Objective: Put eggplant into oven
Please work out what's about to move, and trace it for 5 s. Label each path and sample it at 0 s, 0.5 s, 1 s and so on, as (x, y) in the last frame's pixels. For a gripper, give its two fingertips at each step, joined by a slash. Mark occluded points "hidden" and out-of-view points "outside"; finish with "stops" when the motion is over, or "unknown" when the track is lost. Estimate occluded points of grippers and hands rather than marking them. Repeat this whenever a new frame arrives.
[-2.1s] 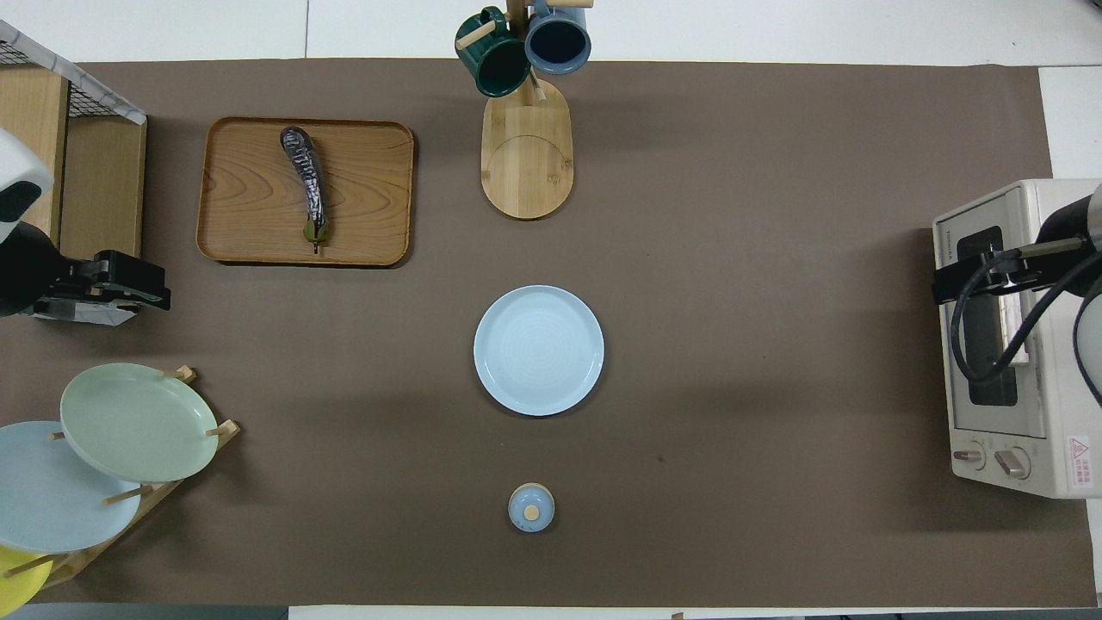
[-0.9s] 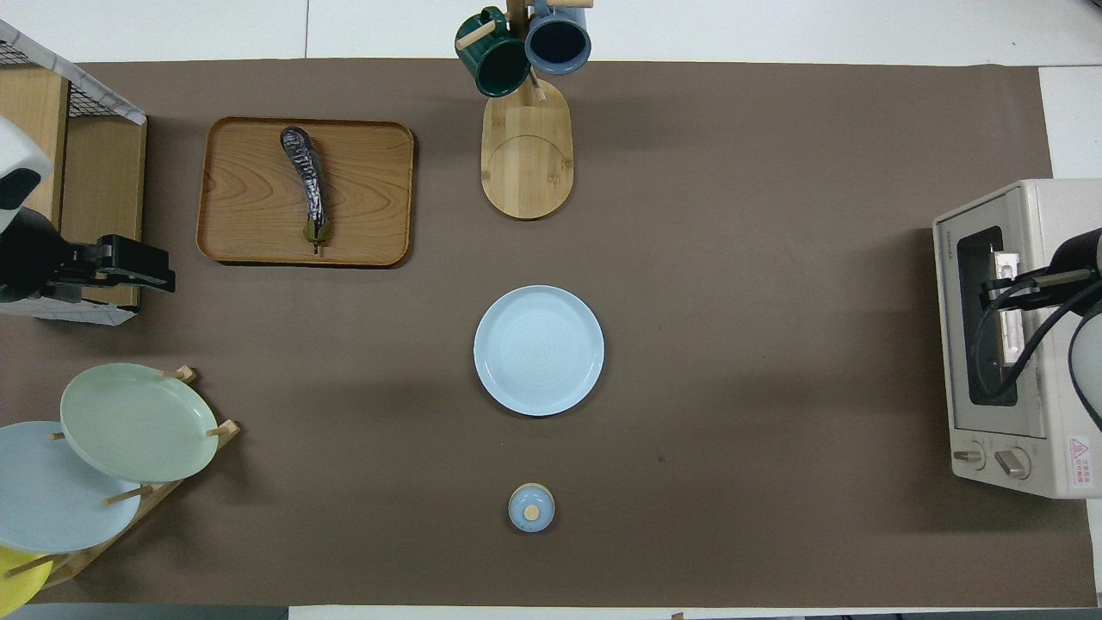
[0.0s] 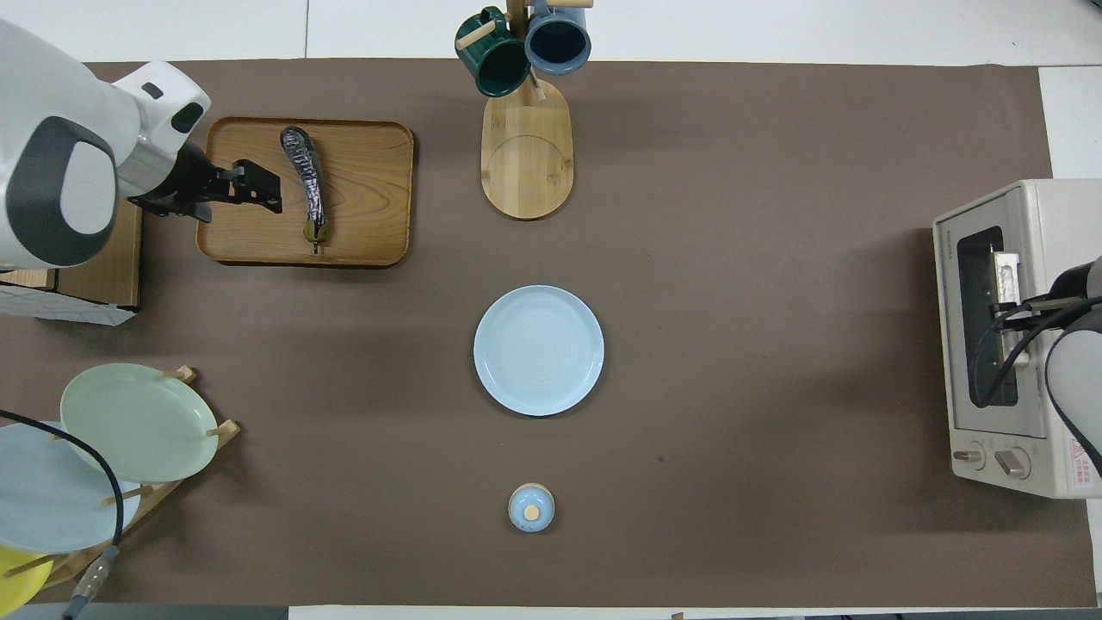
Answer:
dark purple eggplant: (308, 186) (308, 186) (309, 186) (312, 185) (342, 205) (392, 248) (521, 326) (546, 350) stops
toaster oven door with glass window: (987, 313) (974, 314) (928, 318) (899, 321) stops
robot's left gripper: (284, 200)/(220, 209) (330, 179)/(273, 188) (338, 188)/(291, 196) (324, 190)/(309, 193) (326, 183)/(310, 188) (406, 248)/(387, 254) (543, 334)/(526, 338) (560, 349)/(537, 353) (481, 299)/(415, 308) (330, 258)/(265, 265) (253, 239)/(180, 247)
robot's right gripper: (1003, 322)/(1002, 322) (955, 323)/(954, 323) (876, 318)/(876, 318) (835, 321)/(835, 321) (830, 322)/(829, 322) (819, 311)/(819, 311) (793, 310)/(792, 310) (761, 311)/(758, 311) (709, 312)/(700, 313) (501, 315)/(489, 317) (477, 344)/(459, 347)

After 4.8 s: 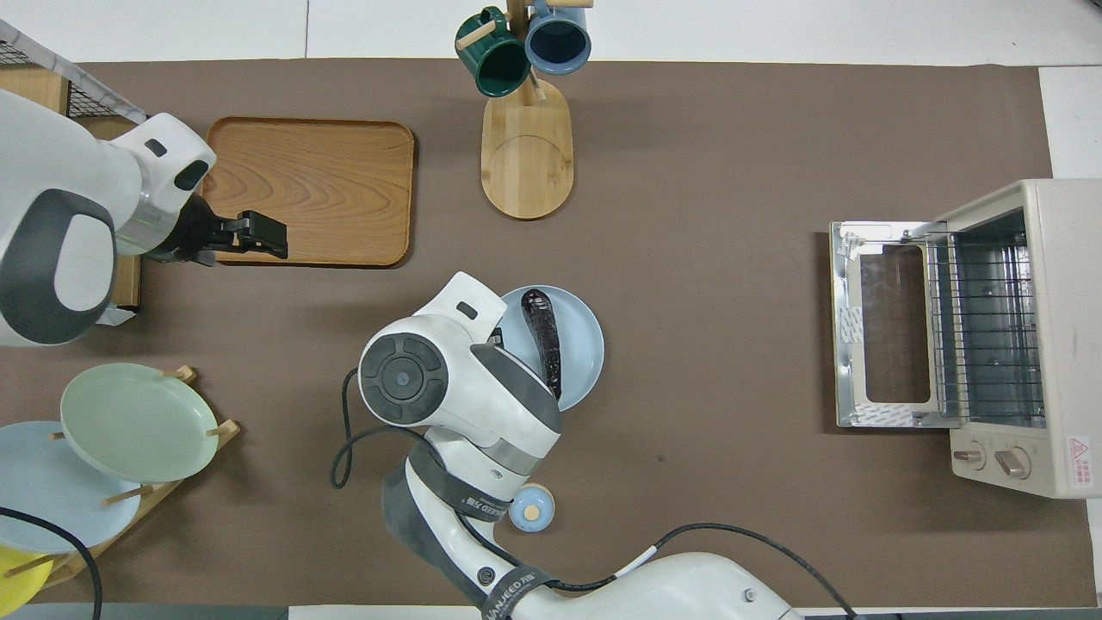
dark purple eggplant: (546, 350) (543, 350) (548, 348) (620, 315) hidden hidden hidden (988, 315) hidden hidden hidden
light blue plate: (539, 350) (539, 350) (543, 348) (614, 316) hidden (973, 312) (976, 317) (972, 321) hidden (992, 329) (992, 329)
robot's left gripper: (277, 246)/(210, 254) (205, 244)/(121, 250) (186, 282)/(98, 289) (194, 292)/(106, 297) stops
robot's right gripper: (466, 337)/(448, 339) (490, 358)/(471, 361) (494, 367)/(481, 370) (539, 335)/(537, 335) (721, 296)/(719, 297) (905, 318)/(903, 318) (921, 332)/(919, 332) (937, 336)/(911, 341) (853, 315)/(852, 315) (803, 313)/(802, 314) (809, 314)/(808, 314)

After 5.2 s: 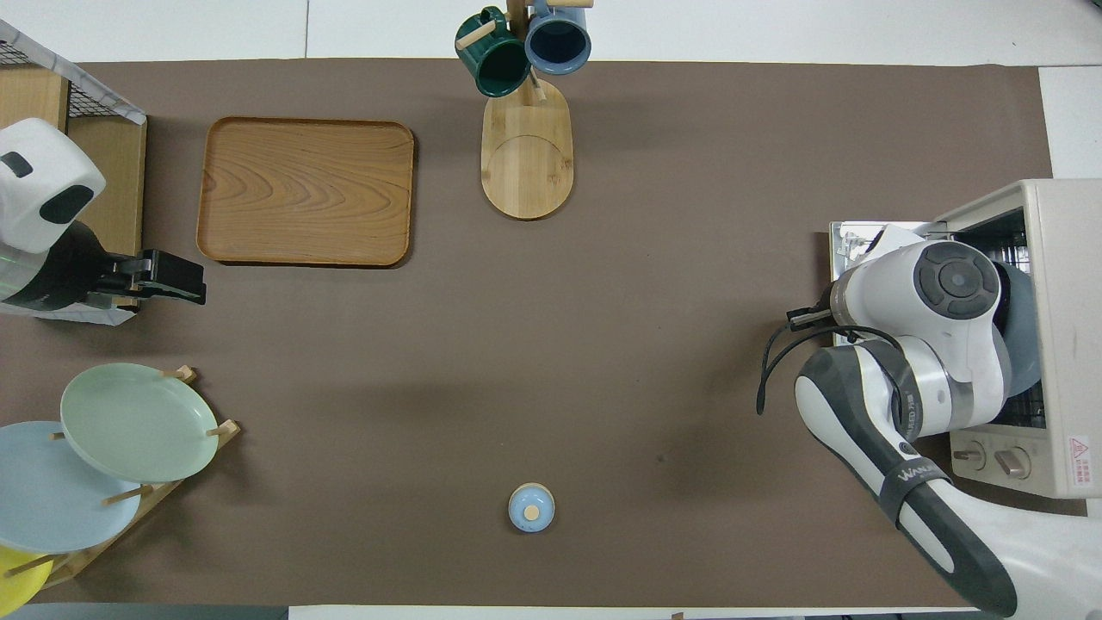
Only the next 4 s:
toaster oven door with glass window: (892, 324) (895, 323) (917, 318) (987, 313) stops
robot's right gripper: (816, 314)/(815, 314) (827, 314)/(826, 314) (906, 303)/(906, 304) (1016, 307)/(1014, 308) (996, 278)/(975, 284) (1025, 272)/(938, 289) (1028, 271)/(939, 285) stops

